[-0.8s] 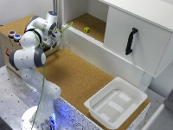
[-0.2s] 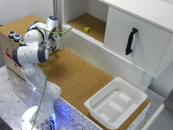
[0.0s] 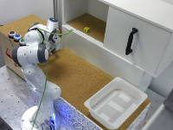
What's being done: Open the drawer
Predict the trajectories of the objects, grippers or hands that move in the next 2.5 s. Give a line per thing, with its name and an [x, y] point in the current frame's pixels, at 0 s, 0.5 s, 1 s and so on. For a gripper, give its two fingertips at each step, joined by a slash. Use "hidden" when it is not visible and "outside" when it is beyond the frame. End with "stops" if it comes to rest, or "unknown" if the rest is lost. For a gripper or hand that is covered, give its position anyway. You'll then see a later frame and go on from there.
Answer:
gripper: [53, 51]/[46, 46] [52, 52]/[46, 47] [52, 51]/[45, 46] [51, 51]/[45, 47] [50, 50]/[48, 49] [50, 50]/[48, 49]

